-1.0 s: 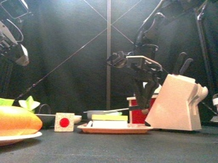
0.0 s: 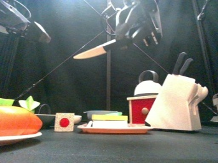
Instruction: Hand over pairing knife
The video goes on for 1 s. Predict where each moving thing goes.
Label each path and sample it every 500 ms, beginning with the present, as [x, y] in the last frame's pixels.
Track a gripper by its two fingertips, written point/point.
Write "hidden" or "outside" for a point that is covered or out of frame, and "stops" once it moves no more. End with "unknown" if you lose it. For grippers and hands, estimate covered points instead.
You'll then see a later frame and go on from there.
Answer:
paring knife with cream blade and black handle: [103, 49] [86, 28] [86, 28]
left gripper: [47, 43]/[50, 40] [50, 39]/[65, 42] [55, 39]/[68, 40]
right gripper: [119, 40]/[124, 47] [100, 18]/[105, 27] [100, 17]/[105, 27]

